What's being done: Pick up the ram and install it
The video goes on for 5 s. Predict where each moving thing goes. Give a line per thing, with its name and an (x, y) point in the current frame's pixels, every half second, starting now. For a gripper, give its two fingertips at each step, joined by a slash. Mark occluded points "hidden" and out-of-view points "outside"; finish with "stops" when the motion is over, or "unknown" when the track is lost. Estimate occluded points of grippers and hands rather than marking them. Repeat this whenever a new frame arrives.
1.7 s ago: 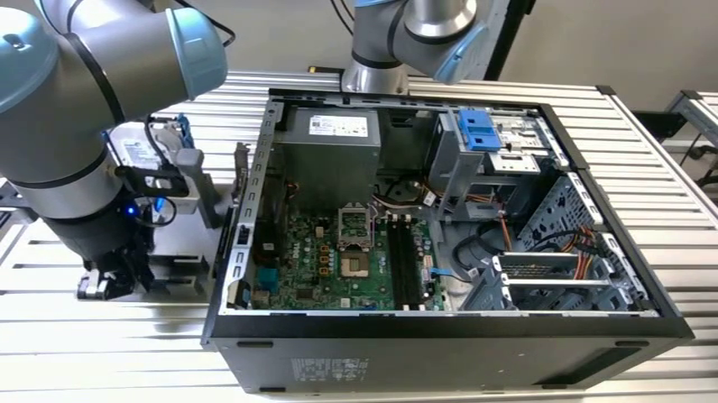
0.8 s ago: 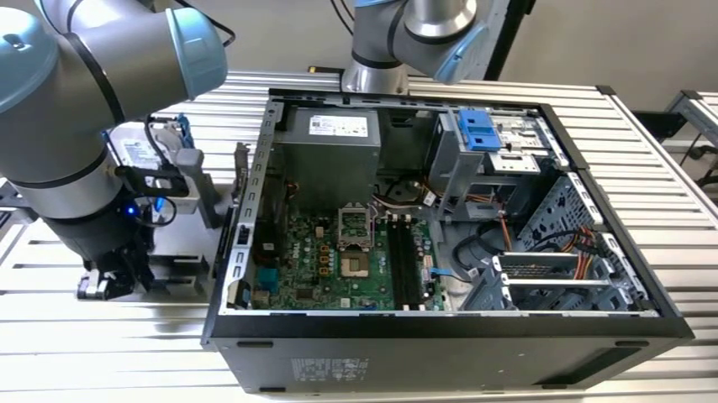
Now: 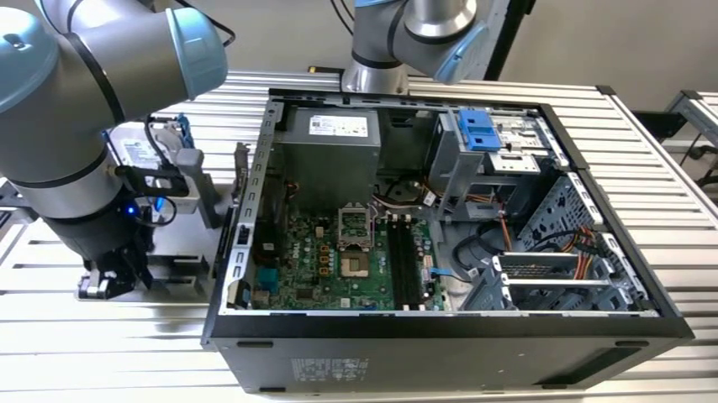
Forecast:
RAM stick: (138, 280) (138, 280) (138, 279) (138, 279) (136, 277) (135, 274) (133, 271) (130, 269) (128, 266) (126, 263) (124, 260)
gripper: (140, 286)/(140, 286) (140, 286)/(140, 286) (140, 286)/(140, 286) (139, 284)/(139, 284) (138, 282)/(138, 282) (136, 279)/(136, 279) (133, 276)/(133, 276) (132, 273)/(132, 273) (130, 271)/(130, 271) (127, 268)/(127, 268) (125, 264)/(125, 264)

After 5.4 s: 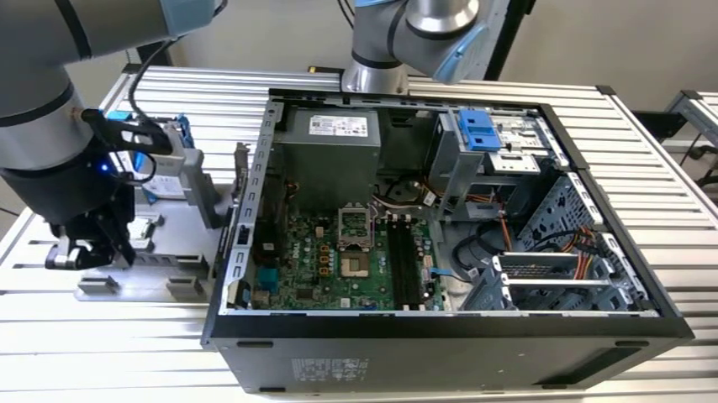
RAM stick: (121, 257) (119, 254) (116, 251) (112, 247) (109, 245) (107, 242) (104, 239) (101, 236) (98, 233) (95, 229) (92, 225)
gripper: (123, 261)/(123, 261) (120, 258)/(120, 258) (117, 254)/(117, 254) (115, 251)/(115, 251) (114, 248)/(114, 248) (112, 246)/(112, 246) (109, 243)/(109, 243) (107, 239)/(107, 239) (104, 235)/(104, 235) (101, 231)/(101, 231) (98, 226)/(98, 226)

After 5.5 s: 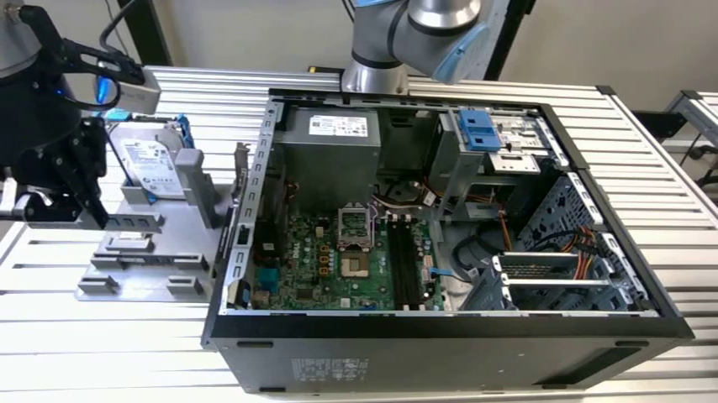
RAM stick: (89, 222) (85, 218) (82, 214) (79, 210) (76, 208) (73, 204) (69, 200) (66, 197) (62, 193) (58, 189) (55, 186)
gripper: (95, 223)/(95, 223) (92, 219)/(92, 219) (90, 215)/(90, 215) (87, 211)/(87, 211) (84, 207)/(84, 207) (81, 204)/(81, 204) (79, 200)/(79, 200) (76, 196)/(76, 196) (74, 193)/(74, 193) (71, 189)/(71, 189) (69, 186)/(69, 186)

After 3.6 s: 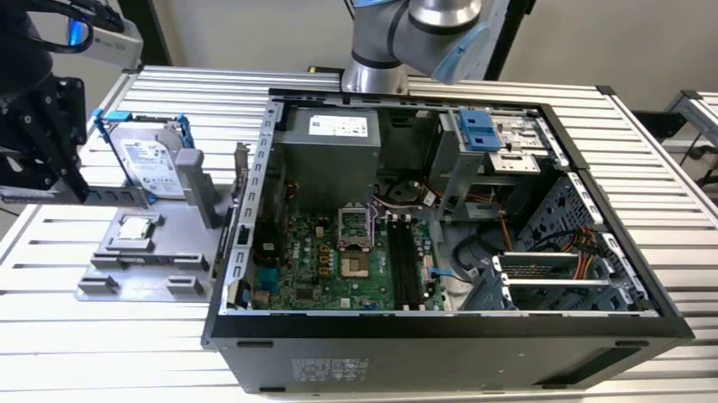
RAM stick: (65, 196) (61, 192) (58, 189) (54, 185) (50, 181) (47, 178) (45, 175) (43, 172) (46, 171) (50, 170) (54, 169)
gripper: (76, 196)/(76, 196) (73, 192)/(73, 192) (71, 189)/(71, 189) (68, 185)/(68, 185) (66, 182)/(66, 182) (63, 179)/(63, 179) (62, 176)/(62, 176) (60, 174)/(60, 174) (55, 166)/(55, 166) (55, 166)/(55, 166) (61, 166)/(61, 166)

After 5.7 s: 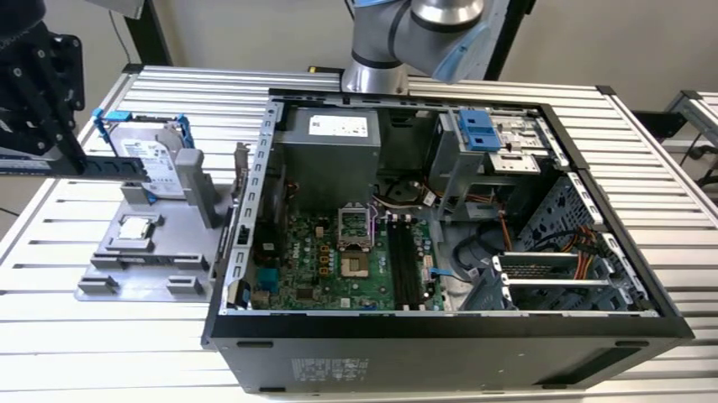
RAM stick: (59, 167) (70, 167) (80, 167) (90, 167) (98, 167) (107, 167) (118, 167) (129, 168) (140, 168) (151, 168) (162, 168)
gripper: (74, 167)/(74, 167) (83, 167)/(83, 167) (91, 167)/(91, 167) (100, 167)/(100, 167) (109, 167)/(109, 167) (118, 167)/(118, 167) (128, 168)/(128, 168) (139, 168)/(139, 168) (151, 168)/(151, 168) (163, 168)/(163, 168) (173, 169)/(173, 169)

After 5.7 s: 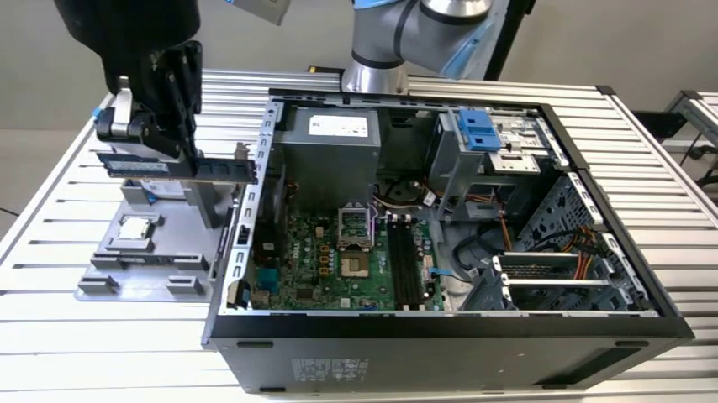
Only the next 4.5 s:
RAM stick: (177, 168) (185, 168) (194, 169) (202, 169) (210, 169) (218, 169) (225, 169) (232, 169) (237, 169) (240, 169)
gripper: (187, 169)/(187, 169) (197, 169)/(197, 169) (206, 170)/(206, 170) (215, 170)/(215, 170) (222, 170)/(222, 170) (229, 170)/(229, 170) (236, 170)/(236, 170) (241, 170)/(241, 170) (246, 170)/(246, 170) (252, 171)/(252, 171)

